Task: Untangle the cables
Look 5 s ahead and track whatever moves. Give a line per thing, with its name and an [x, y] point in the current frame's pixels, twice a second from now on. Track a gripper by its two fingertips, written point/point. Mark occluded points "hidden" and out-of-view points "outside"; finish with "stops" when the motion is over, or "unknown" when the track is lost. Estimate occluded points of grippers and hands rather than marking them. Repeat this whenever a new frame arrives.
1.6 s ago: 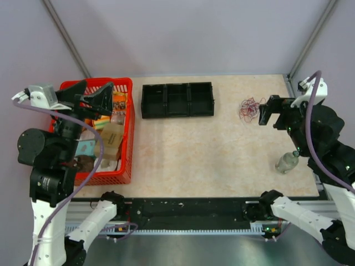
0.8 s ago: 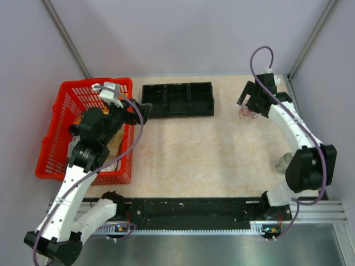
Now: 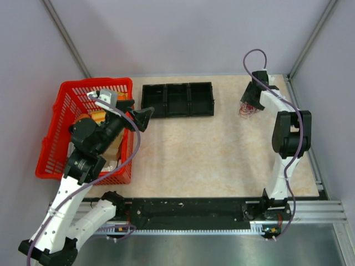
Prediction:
red cable bundle: [249, 109] [231, 123] [212, 139] [191, 164] [190, 167] [190, 167] [190, 167] [186, 166] [180, 166] [174, 166] [171, 166]
white cable: [248, 109] [231, 123] [213, 138] [192, 163] [192, 166] [192, 166] [192, 166] [194, 162] [196, 156] [202, 149] [211, 131]
white cable: [248, 109] [231, 123] [212, 138] [191, 163] [190, 166] [190, 166] [190, 166] [186, 165] [179, 165] [173, 165] [170, 165]
dark purple cable: [249, 108] [230, 120] [211, 134] [190, 160] [189, 163] [189, 163] [189, 163] [185, 162] [179, 162] [173, 162] [170, 162]
robot's left gripper: [135, 100]/[153, 107] [138, 101]/[155, 108] [144, 102]/[159, 109] [152, 107]/[167, 113] [175, 134]/[191, 143] [182, 157]/[199, 162] [189, 159]/[197, 161] [192, 161]/[192, 161] [184, 159]/[184, 159] [171, 156]/[171, 156] [169, 158]/[169, 158]
robot's right gripper: [245, 103]/[256, 107] [247, 116]/[247, 116] [214, 141]/[214, 141] [193, 162]/[201, 158] [218, 152]/[231, 153] [209, 158]/[215, 158] [204, 157]/[207, 157] [203, 158]/[207, 158] [210, 148]/[210, 148] [229, 132]/[229, 132] [238, 115]/[238, 115]

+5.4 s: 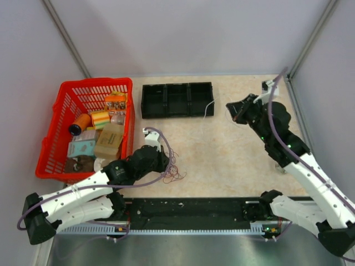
white cable: [217, 111] [210, 101] [208, 95] [194, 99] [194, 100] [200, 97] [197, 98] [194, 95] [193, 93] [198, 92] [201, 93]
robot's left gripper: [169, 160]/[169, 160] [173, 162]/[173, 162] [173, 159]/[173, 159] [173, 157]/[173, 157] [172, 155]/[172, 155] stops
robot's right gripper: [228, 104]/[228, 104] [215, 90]/[215, 90] [211, 74]/[211, 74] [204, 79]/[204, 79] [196, 80]/[196, 80] [205, 80]/[205, 80] [195, 86]/[195, 86] [188, 75]/[188, 76] [189, 66]/[189, 66] [200, 66]/[200, 66] [197, 73]/[197, 73]

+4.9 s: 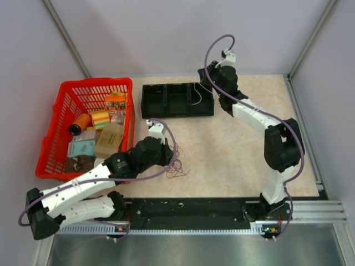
white cable: [202, 92] [195, 98] [187, 95] [182, 91] [188, 92] [197, 93] [194, 97] [192, 97] [193, 100] [199, 99] [202, 98]
robot's right gripper: [198, 71]/[199, 71] [193, 78]/[193, 78] [179, 75]/[179, 75] [176, 70]/[176, 70] [185, 67]/[185, 67] [199, 68]/[199, 68] [195, 73]/[195, 73] [196, 70]/[197, 70] [185, 78]/[185, 78] [196, 90]/[196, 90] [198, 86]/[201, 87]

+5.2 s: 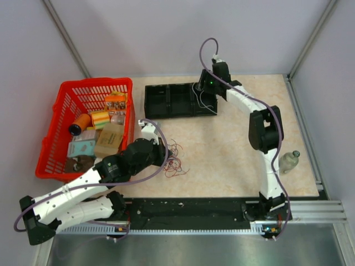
red cable bundle: [174, 160] [175, 161] [175, 162] [176, 163] [177, 163] [178, 161] [179, 160] [177, 164] [177, 168] stops
white cable: [174, 160] [174, 161] [174, 162] [175, 163] [176, 163] [177, 161] [177, 159] [176, 162] [176, 168] stops
dark purple cable: [173, 157] [174, 158] [174, 159] [174, 160] [175, 160] [176, 158] [177, 157] [176, 161] [176, 166] stops
robot's left gripper: [171, 152]/[171, 152] [172, 154]/[172, 154] [173, 155]/[173, 155] [174, 155]/[174, 155] [174, 157]/[174, 157] [176, 157]/[176, 157] [177, 153]/[177, 153] [174, 153]/[175, 153] [175, 156]/[180, 156] [174, 163]/[181, 163] [169, 158]/[175, 158]
robot's right gripper: [196, 88]/[205, 89] [218, 110]/[227, 114] [222, 112]/[225, 120] [224, 111]/[224, 112] [203, 79]/[203, 79] [198, 93]/[203, 93] [202, 117]/[213, 116] [186, 161]/[193, 157] [187, 164]/[194, 163] [185, 168]/[191, 167] [175, 164]/[179, 166]

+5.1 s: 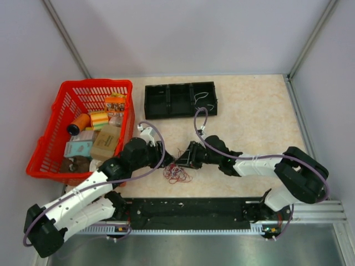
red cable bundle: [177, 171] [177, 171] [177, 171] [177, 171] [179, 165] [184, 157] [184, 155] [179, 144] [179, 148] [183, 152] [183, 152]
white cable: [176, 170] [176, 170] [177, 168] [188, 154] [213, 119] [218, 104] [223, 112] [224, 141] [221, 156] [218, 161] [213, 168]
dark purple cable: [176, 168] [176, 168] [176, 169] [176, 169] [176, 162] [180, 157] [180, 154] [181, 145] [187, 151] [192, 154] [192, 154]
robot's left gripper: [169, 159]/[174, 159] [168, 161]/[175, 161] [164, 163]/[175, 162] [172, 167]/[174, 167] [177, 157]/[178, 157] [175, 153]/[180, 152] [175, 153]/[178, 153] [175, 120]/[176, 120] [163, 109]/[166, 110] [184, 152]/[193, 156] [188, 154]/[188, 154]
robot's right gripper: [174, 163]/[177, 164] [172, 160]/[172, 160] [177, 158]/[177, 158] [182, 140]/[182, 140] [235, 86]/[235, 86] [244, 63]/[244, 63] [248, 74]/[248, 74] [221, 133]/[221, 133] [238, 142]/[238, 142] [226, 146]/[226, 146] [221, 162]/[233, 162]

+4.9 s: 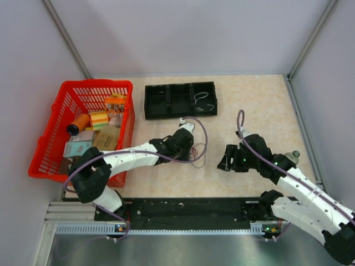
red cable bundle: [184, 152] [182, 152] [182, 153] [181, 152] [174, 149] [171, 151] stops
white cable: [214, 167] [211, 171] [211, 172] [210, 177] stops
dark purple cable: [192, 154] [192, 154] [190, 155] [195, 149] [226, 123] [257, 96] [276, 60] [235, 88] [229, 138] [226, 155] [226, 156]
robot's left gripper: [186, 155]/[189, 156] [181, 156]/[181, 156] [181, 155]/[181, 155] [178, 153]/[178, 153] [162, 153]/[162, 153] [161, 154]/[161, 154] [164, 155]/[164, 155] [166, 155]/[166, 155] [168, 157]/[168, 157] stops
robot's right gripper: [218, 166]/[228, 167] [204, 151]/[213, 153] [196, 156]/[202, 158] [200, 151]/[201, 151] [264, 103]/[264, 103] [326, 47]/[326, 47] [274, 43]/[274, 43] [248, 66]/[248, 66] [234, 109]/[234, 109] [229, 157]/[229, 157] [226, 157]/[240, 161]

